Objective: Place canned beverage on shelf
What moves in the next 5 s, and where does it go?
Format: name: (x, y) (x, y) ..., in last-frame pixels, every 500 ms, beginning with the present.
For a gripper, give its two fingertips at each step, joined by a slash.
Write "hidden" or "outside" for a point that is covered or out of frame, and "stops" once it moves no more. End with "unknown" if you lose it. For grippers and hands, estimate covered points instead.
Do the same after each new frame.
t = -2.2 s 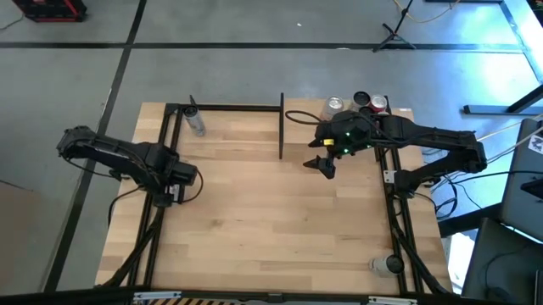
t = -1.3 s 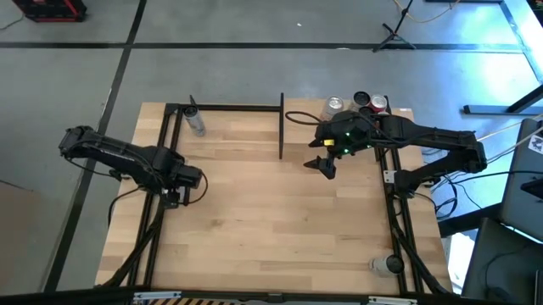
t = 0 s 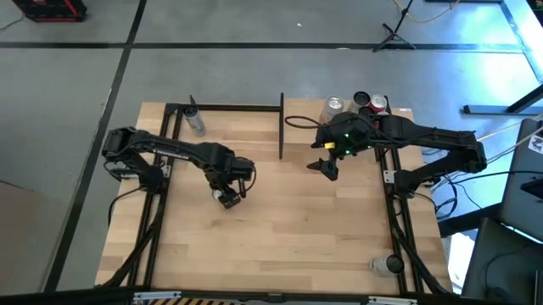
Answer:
robot's left gripper: (219, 189)/(226, 200) (221, 189)/(229, 202) (220, 187)/(229, 202) (215, 178)/(222, 194) (203, 185)/(205, 202) (206, 199)/(206, 217) (215, 201)/(214, 219) stops
robot's right gripper: (307, 166)/(312, 149) (308, 167)/(312, 149) (308, 167)/(312, 149) (304, 165)/(308, 147) (271, 183)/(273, 163) (243, 201)/(246, 182) (224, 203)/(229, 185) (222, 204)/(227, 187) stops

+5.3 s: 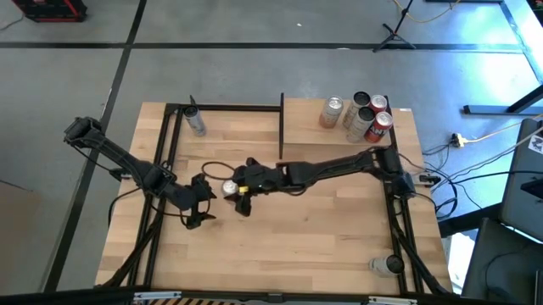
silver and peach can: (231, 190) (261, 165) (292, 147) (314, 136) (326, 128) (324, 129) (320, 137) (325, 134) (330, 130) (333, 129) (336, 128)
robot's right gripper: (225, 195)/(229, 181) (253, 171)/(259, 156) (284, 153)/(292, 139) (309, 139)/(320, 128) (319, 130)/(330, 121) (317, 129)/(329, 121) (312, 136)/(324, 128) (324, 128)/(337, 123) (327, 126)/(341, 122) (327, 124)/(345, 119) (328, 120)/(348, 116)

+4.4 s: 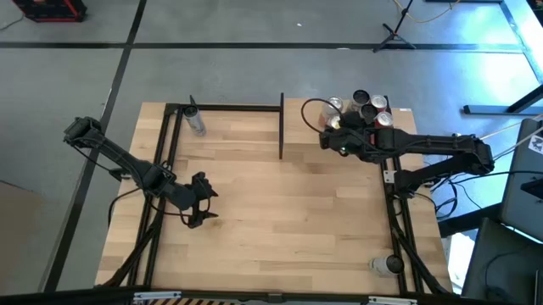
robot's right gripper: (327, 125)/(344, 120) (328, 121)/(348, 116) (325, 113)/(345, 107) (321, 144)/(338, 132) (335, 144)/(354, 136) (333, 139)/(353, 133) (339, 133)/(359, 128) (337, 141)/(357, 135) (324, 186)/(337, 174) (360, 245)/(375, 235) (389, 262)/(409, 254)

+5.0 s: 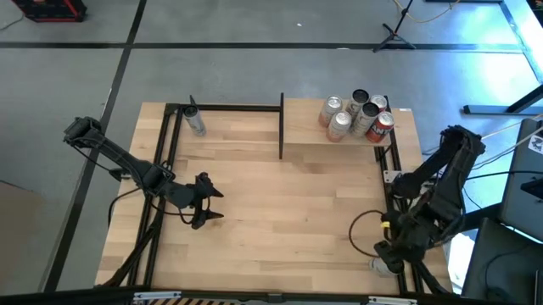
white can with black top: (386, 266) hidden hidden (360, 257) (317, 210) (301, 200) hidden hidden (300, 201) stops
robot's right gripper: (389, 262)/(409, 254) (382, 267)/(402, 258) (379, 272)/(397, 262) (362, 265)/(373, 257) (326, 218)/(335, 207) (306, 203)/(313, 192) (304, 203)/(310, 192) (295, 206)/(305, 188) (300, 200)/(310, 179) (299, 208)/(311, 192) (295, 206)/(307, 189)

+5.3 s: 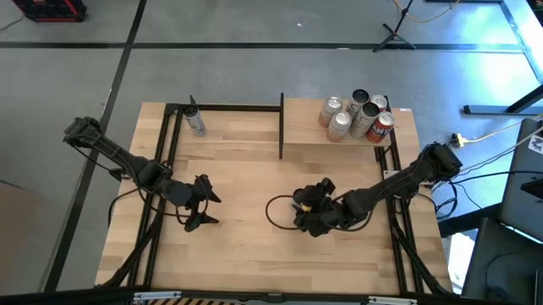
white can with black top: (300, 201) hidden hidden hidden hidden hidden hidden hidden (311, 107) stops
robot's left gripper: (221, 203)/(219, 221) (221, 201)/(218, 219) (217, 190)/(216, 209) (219, 184)/(219, 202) (219, 182)/(220, 201) (219, 182)/(220, 200) (219, 182)/(220, 201) (219, 183)/(219, 202) (214, 159)/(217, 178) (194, 104)/(210, 112) (184, 103)/(200, 109)
robot's right gripper: (293, 205)/(303, 191) (289, 194)/(296, 183) (299, 129)/(308, 119) (300, 102)/(309, 94) (302, 102)/(311, 94) (304, 102)/(312, 94) (303, 103)/(312, 94) (302, 104)/(314, 91) (310, 86)/(322, 74) (316, 92)/(325, 76) (316, 97)/(323, 80)

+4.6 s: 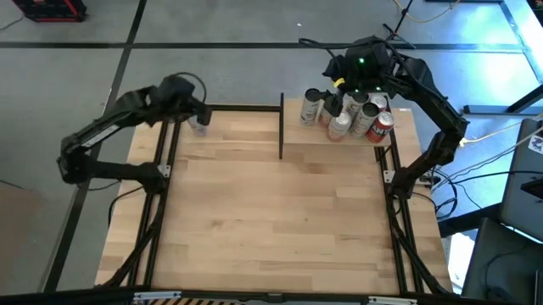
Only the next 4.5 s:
slim silver can with black top: (195, 121) (195, 121) (195, 121) (195, 126) (203, 143) (228, 177) hidden hidden hidden (269, 214)
robot's left gripper: (194, 102)/(210, 108) (183, 103)/(199, 110) (184, 106)/(199, 113) (187, 114)/(199, 120) (190, 127)/(199, 133) (215, 164)/(224, 171) (250, 197)/(259, 204) (261, 204)/(269, 214) (262, 206)/(272, 218) (245, 189)/(253, 203)
robot's right gripper: (315, 93)/(324, 76) (316, 98)/(324, 80) (315, 99)/(322, 82) (315, 100)/(321, 82) (308, 131)/(310, 114) (317, 184)/(317, 165) (329, 208)/(332, 190) (331, 214)/(335, 195) (331, 214)/(334, 195) (327, 218)/(330, 200)

